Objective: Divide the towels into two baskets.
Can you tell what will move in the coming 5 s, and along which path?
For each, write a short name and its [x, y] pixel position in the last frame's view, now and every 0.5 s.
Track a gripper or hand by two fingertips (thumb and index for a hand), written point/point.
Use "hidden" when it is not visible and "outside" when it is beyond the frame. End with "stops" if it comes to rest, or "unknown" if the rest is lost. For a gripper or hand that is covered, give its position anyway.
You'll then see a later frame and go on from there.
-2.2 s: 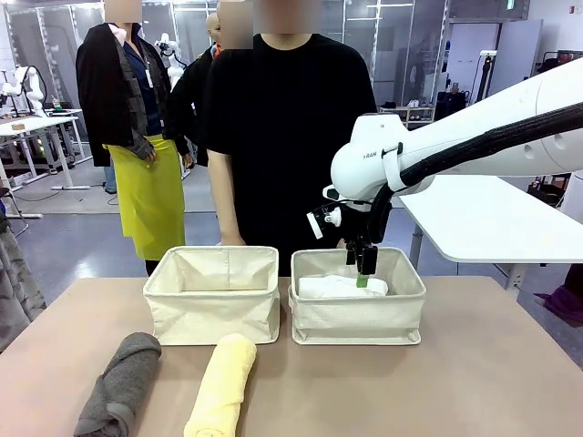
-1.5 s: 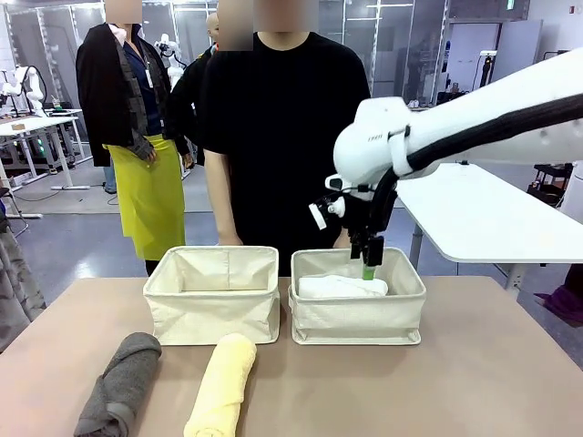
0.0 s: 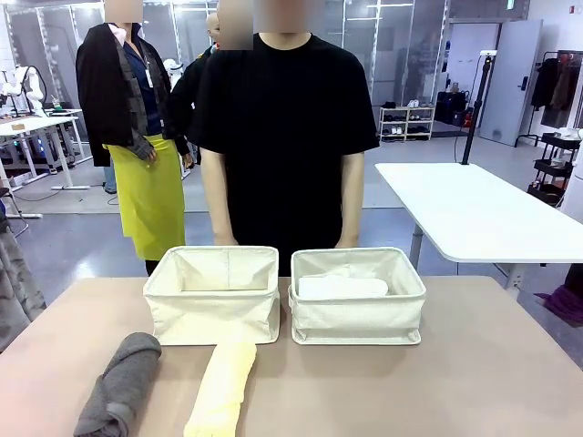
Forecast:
hand on the left: [240, 259]/[230, 271] [240, 259]/[231, 271] [244, 259]/[235, 271] [254, 257]/[245, 270] [259, 254]/[250, 268] [251, 254]/[242, 267] [240, 254]/[230, 267] [232, 255]/[223, 268] [238, 255]/[229, 268] [244, 255]/[235, 268] [246, 255]/[237, 268]
hand on the right: [333, 259]/[343, 272] [333, 257]/[342, 269] [344, 244]/[350, 249] [348, 235]/[357, 249] [353, 229]/[363, 249] [352, 226]/[363, 247] [348, 224]/[360, 245] stops
robot's left gripper: outside outside outside outside outside outside outside outside [28, 262]/[13, 292] [89, 294]/[57, 308] [107, 323]/[67, 326]

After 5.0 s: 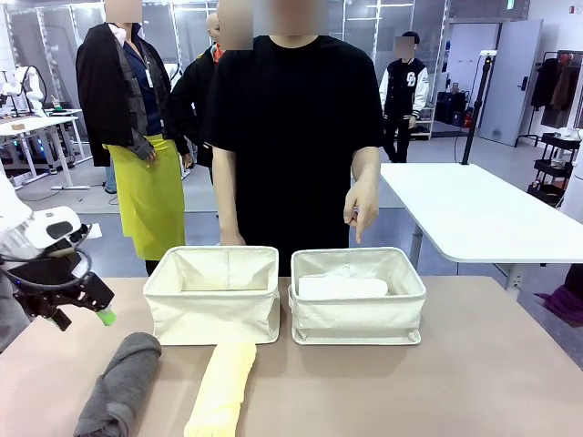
rolled dark gray towel: [119, 388] [119, 388] [119, 388] [117, 388] [115, 387] [81, 361] [58, 346] [49, 343] [71, 321] [189, 239] [284, 234]
robot's left gripper: [107, 323]/[67, 326] [128, 348]/[85, 348] [141, 363]/[98, 361] [148, 379]/[103, 381] [140, 388]/[116, 388] [118, 364]/[101, 362] [81, 347]/[75, 339] [78, 349]/[70, 342] [103, 325]/[98, 315] [208, 256]/[210, 244] [297, 248]/[298, 237]

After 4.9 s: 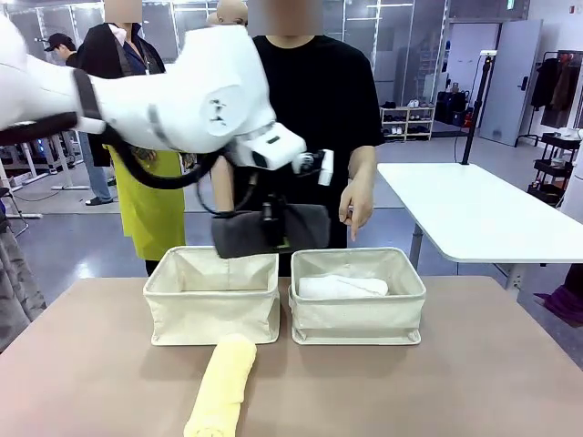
rolled dark gray towel: [271, 231] [333, 245] [358, 257] [354, 264] [354, 270] [356, 275] [359, 279] stops
hand on the right: [343, 220]/[353, 241] [343, 220]/[354, 241] [344, 221]/[355, 241] [345, 222]/[356, 242] [346, 227]/[356, 245] [346, 234]/[355, 250] [347, 242]/[355, 255] [339, 253]/[348, 265] [332, 259]/[341, 272] [333, 259]/[342, 272] [337, 259]/[346, 271]
robot's left gripper: [280, 247]/[281, 236] [347, 260]/[347, 248] [368, 270]/[369, 258] [367, 274]/[366, 263] [364, 285]/[363, 262] [366, 285]/[365, 256] [366, 284]/[364, 255] [366, 285]/[364, 255] [365, 284]/[363, 255] [349, 256]/[338, 229] [268, 248]/[246, 230]

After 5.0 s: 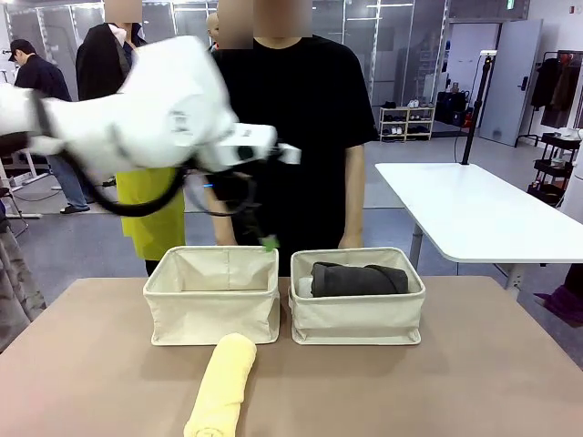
hand on the left: [239, 259]/[230, 271] [242, 259]/[233, 271] [244, 258]/[234, 271] [244, 252]/[236, 264] [244, 240]/[240, 250] [243, 225]/[240, 233] [236, 204]/[231, 213] [232, 215]/[224, 230] [228, 227]/[218, 248] [221, 225]/[211, 249] [224, 227]/[216, 252]
hand on the right: [337, 259]/[346, 271] [339, 259]/[348, 271] [338, 259]/[347, 272] [341, 259]/[350, 272] [351, 258]/[360, 270] [361, 257]/[369, 269] [371, 256]/[378, 269] [370, 256]/[377, 269] [369, 256]/[376, 269] [347, 257]/[355, 269] [345, 257]/[353, 269]
robot's left gripper: [268, 248]/[246, 230] [144, 266]/[131, 261] [67, 289]/[59, 294] [22, 315]/[13, 327] [29, 307]/[21, 319] [2, 300]/outside outside outside outside [24, 291]/[22, 318] [123, 291]/[98, 313]

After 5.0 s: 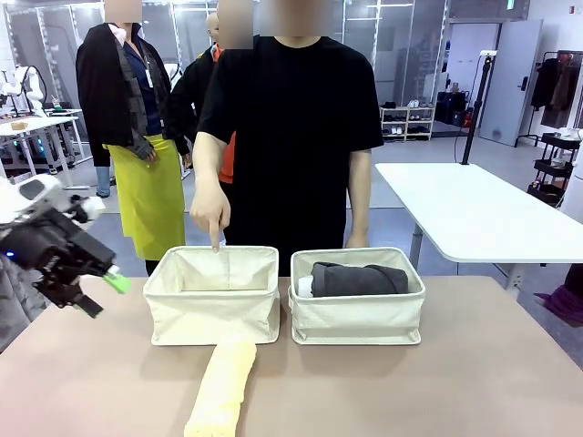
rolled yellow towel: [221, 389] [221, 389] [221, 389] [221, 389] [221, 389] [219, 385] [208, 369] [197, 353] [186, 336] [174, 319] [163, 302]
robot's left gripper: [123, 291]/[98, 313] [179, 332]/[139, 339] [221, 363]/[178, 361] [234, 375]/[187, 373] [241, 383]/[195, 380] [247, 396]/[206, 393] [240, 398]/[215, 396] [233, 368]/[210, 366] [167, 324]/[154, 312] [159, 328]/[157, 314] [163, 315]/[164, 298]

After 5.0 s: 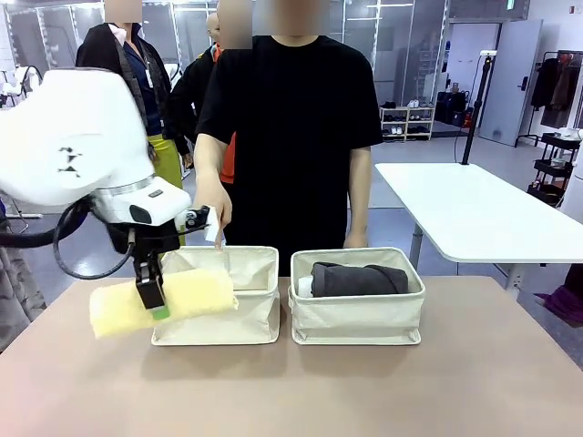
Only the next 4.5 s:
rolled yellow towel: [163, 302] [191, 272] [215, 254] [217, 276] [214, 283] [215, 293] [216, 303] stops
hand on the left: [225, 224]/[219, 249] [236, 229]/[228, 248] [243, 236]/[234, 251] [237, 253]/[229, 265] [240, 256]/[231, 269] [241, 256]/[231, 269] [241, 257]/[232, 269] [249, 256]/[239, 269] [256, 255]/[247, 268] [261, 255]/[252, 268]
hand on the right: [343, 256]/[352, 269] [343, 256]/[352, 269] [343, 256]/[353, 269] [343, 257]/[352, 269] [339, 257]/[348, 269] [337, 257]/[346, 269] [334, 257]/[343, 269] [342, 257]/[351, 269] [350, 257]/[358, 269] [356, 257]/[364, 269]
robot's left gripper: [163, 315]/[164, 298] [209, 254]/[213, 239] [211, 263]/[215, 250] [213, 285]/[218, 272] [208, 293]/[215, 271] [208, 288]/[216, 264] [209, 287]/[217, 263] [209, 287]/[217, 263] [209, 281]/[216, 257] [173, 234]/[168, 218]

